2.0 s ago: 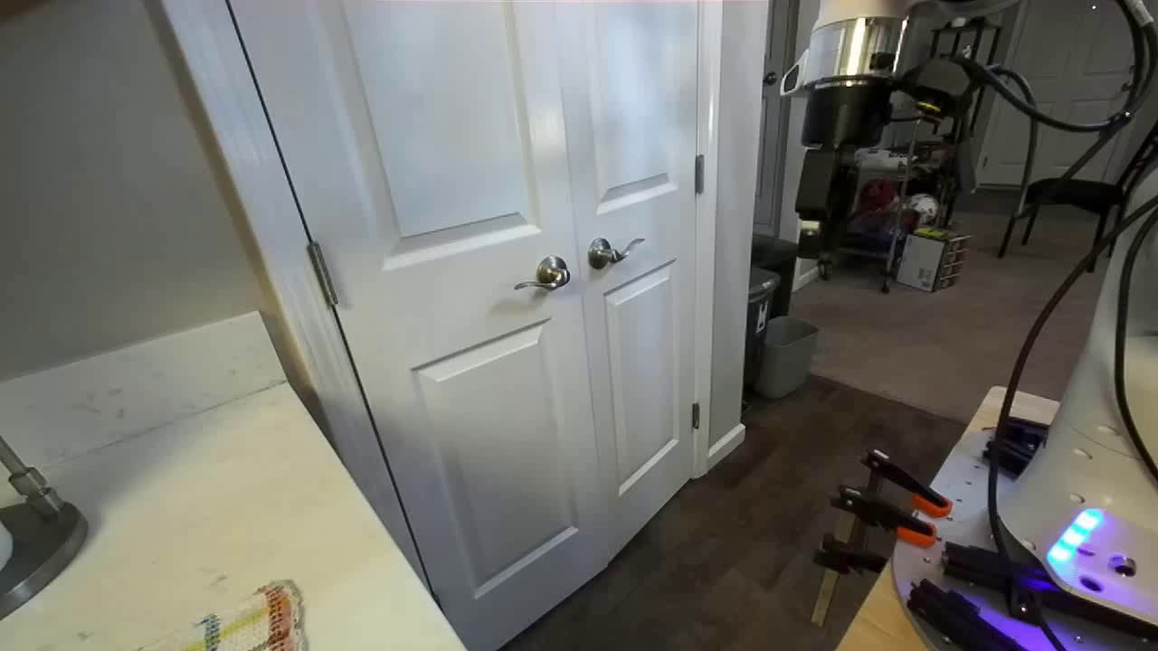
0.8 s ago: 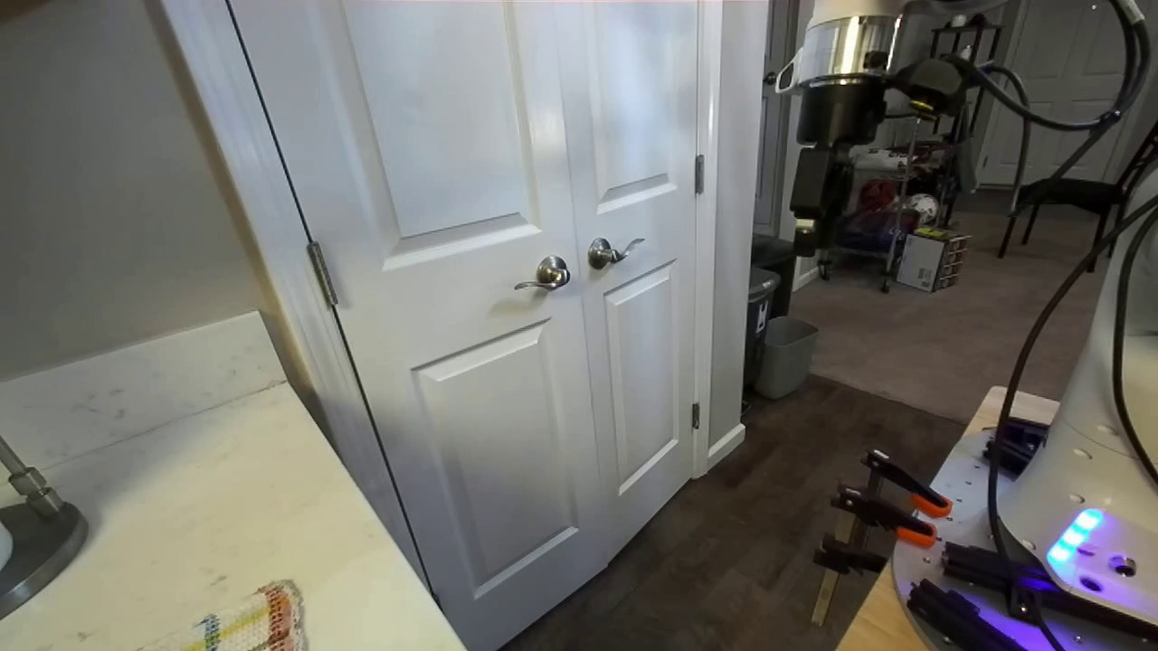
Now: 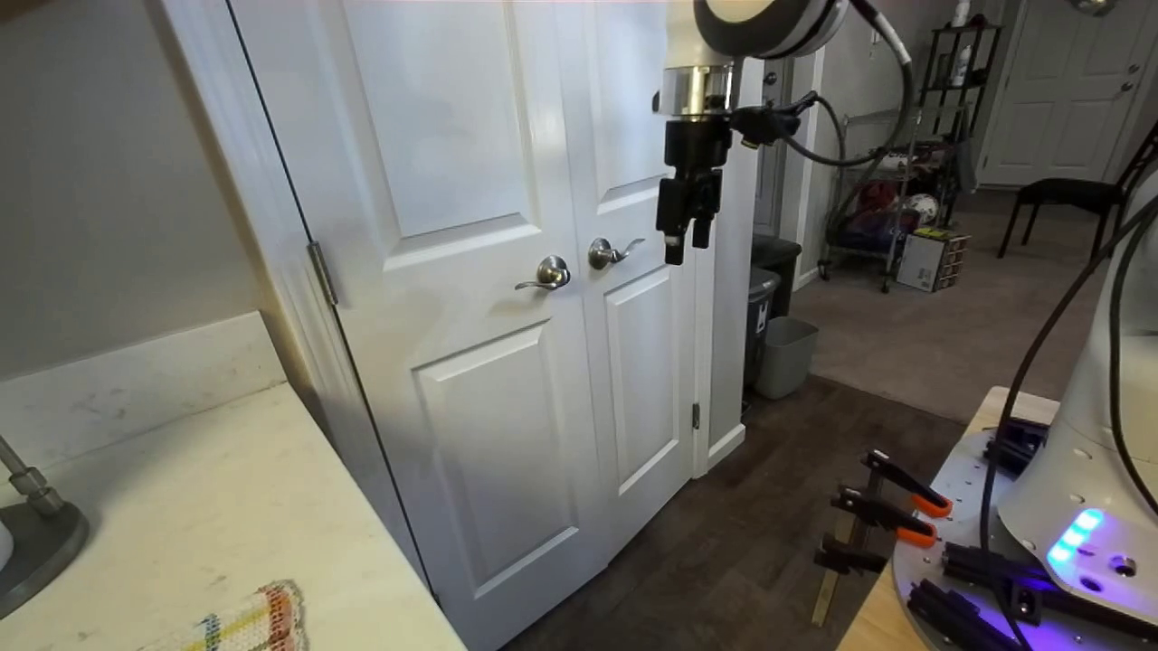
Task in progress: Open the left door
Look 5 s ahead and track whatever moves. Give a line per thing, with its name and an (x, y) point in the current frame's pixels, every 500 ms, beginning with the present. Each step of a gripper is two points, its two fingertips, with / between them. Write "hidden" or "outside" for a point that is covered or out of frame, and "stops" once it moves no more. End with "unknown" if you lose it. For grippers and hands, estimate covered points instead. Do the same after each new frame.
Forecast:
gripper: (700, 248)/(675, 263) (657, 250)/(628, 267) (641, 262)/(603, 281) (633, 267)/(595, 286) (631, 265)/(593, 284) (603, 262)/(566, 278) (578, 249)/(544, 269) (576, 247)/(542, 266) (571, 262)/(537, 280) stops

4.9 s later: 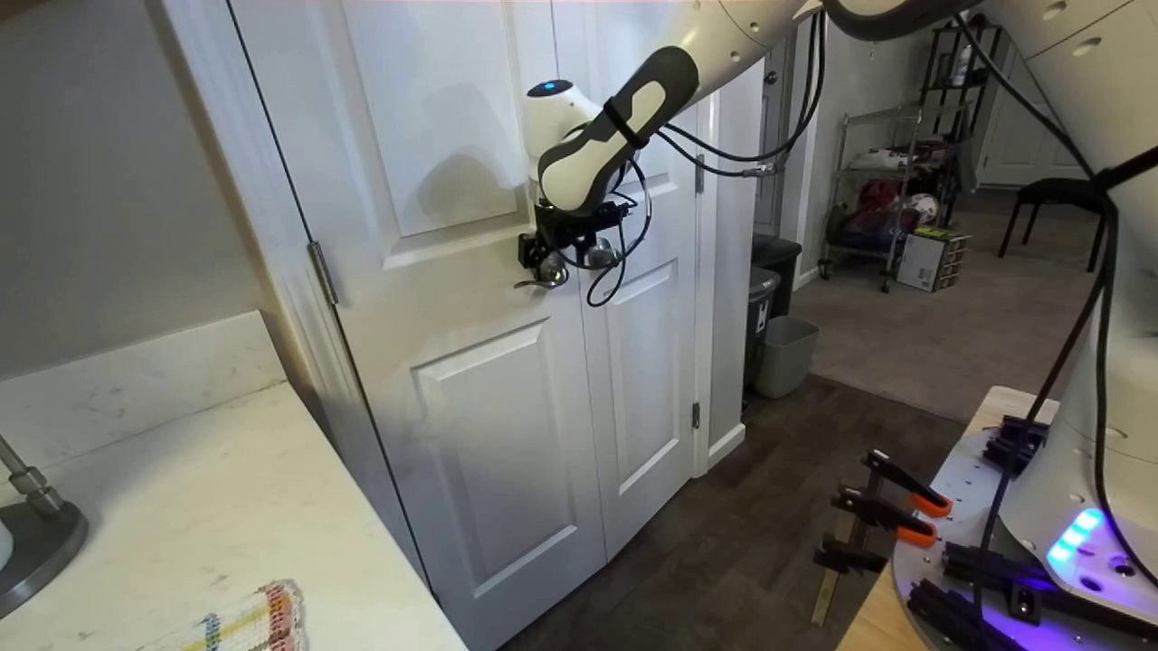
gripper: (580, 265)/(540, 279) (582, 244)/(542, 256) (580, 256)/(539, 266) (581, 269)/(540, 278) (584, 269)/(543, 279) (585, 270)/(544, 279) (592, 275)/(550, 286) (596, 305)/(551, 318) (608, 328)/(561, 345) (658, 303)/(611, 321) (690, 283)/(641, 293)

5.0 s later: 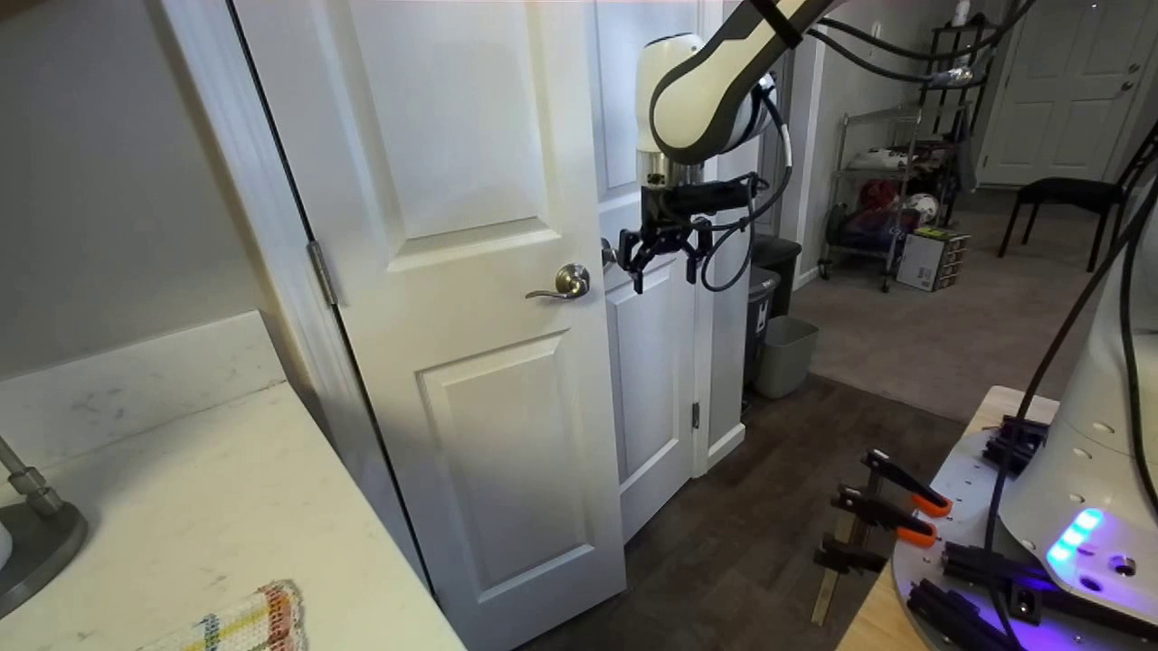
gripper: (690, 283)/(641, 293) (678, 272)/(630, 268) (678, 271)/(631, 265) (663, 253)/(619, 245) (632, 250)/(591, 237) (615, 252)/(574, 238) (615, 253)/(575, 240) (613, 259)/(574, 242) (616, 242)/(576, 227) (642, 226)/(601, 213) (660, 223)/(619, 211)

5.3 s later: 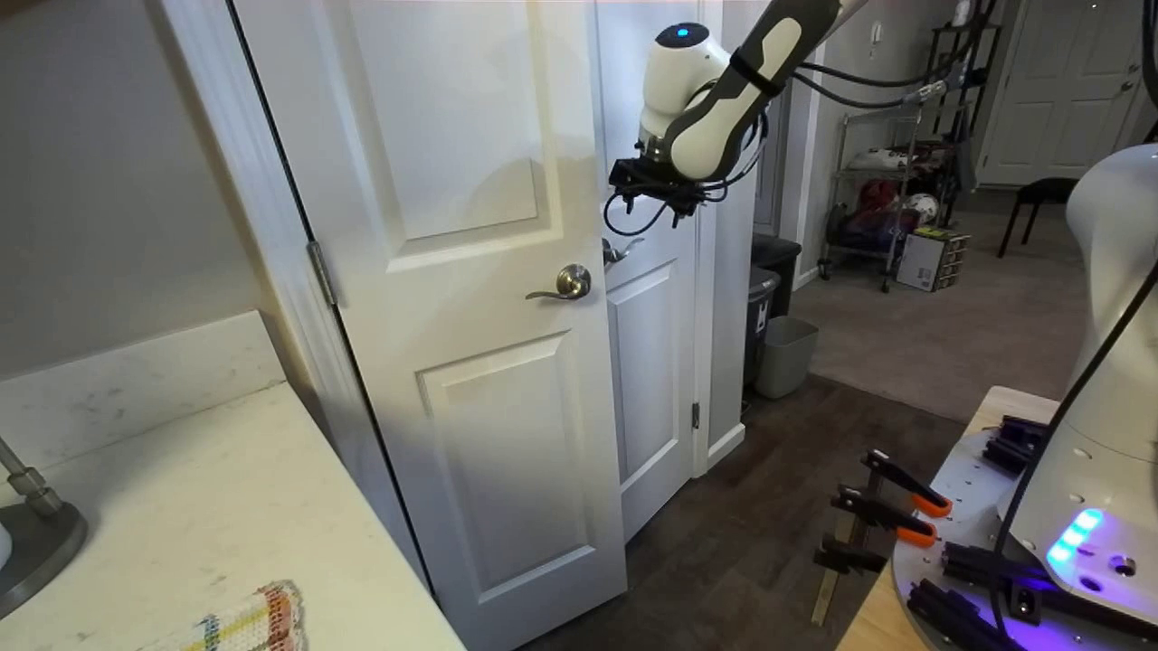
gripper: (674, 225)/(632, 212) (697, 211)/(651, 210) (673, 180)/(628, 191) (657, 166)/(621, 188) (638, 150)/(614, 181) (624, 135)/(608, 171) (610, 143)/(589, 173) (627, 156)/(609, 181) (620, 149)/(607, 174) (572, 140)/(562, 160) (592, 151)/(588, 168)

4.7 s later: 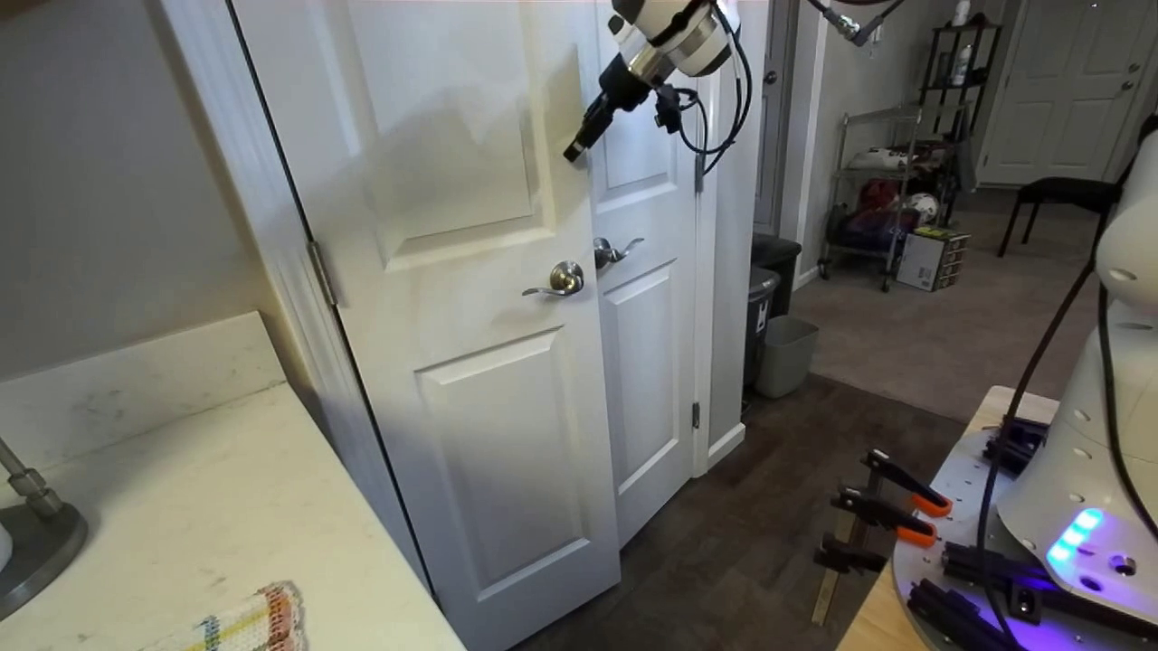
gripper: (576, 140)/(568, 158) (595, 155)/(592, 171) (591, 164)/(591, 180) (580, 171)/(581, 186) (578, 180)/(583, 193) (591, 193)/(598, 205) (607, 197)/(615, 209) (612, 203)/(621, 216) (623, 189)/(630, 204) (607, 177)/(613, 194) (597, 180)/(604, 198)

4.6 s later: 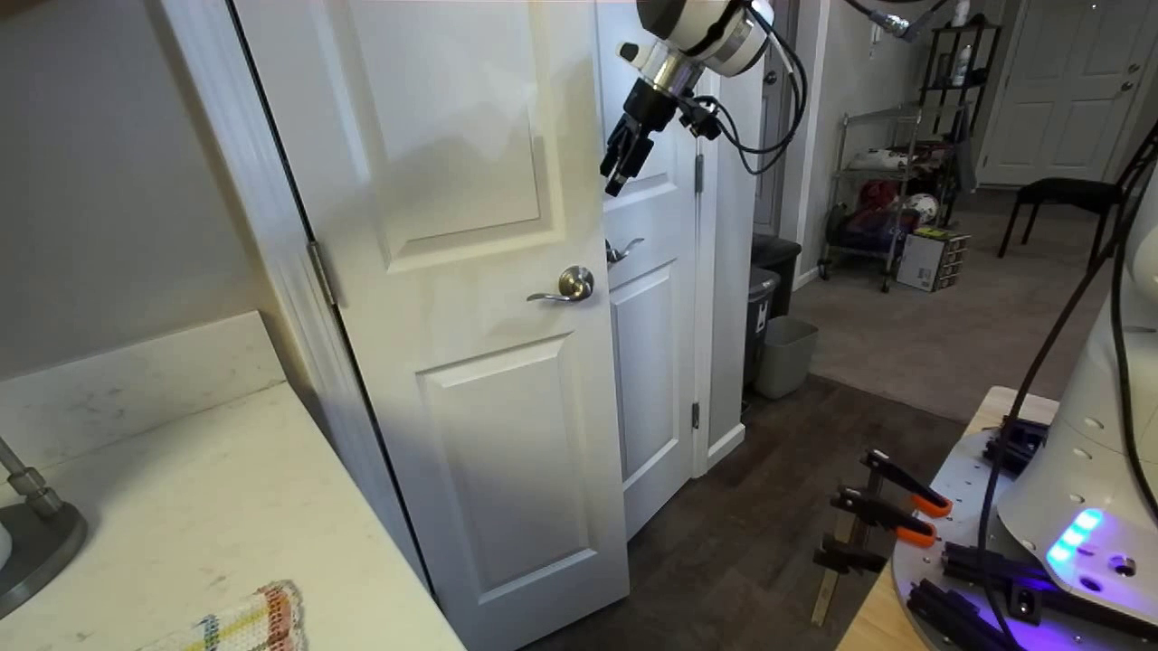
gripper: (603, 177)/(610, 194) (597, 180)/(604, 198) (597, 180)/(604, 198) (604, 182)/(614, 196) (629, 188)/(651, 193) (643, 196)/(678, 192) (642, 195)/(674, 193) (675, 188)/(702, 189) (667, 177)/(677, 184) (626, 187)/(615, 192) (595, 184)/(587, 188)

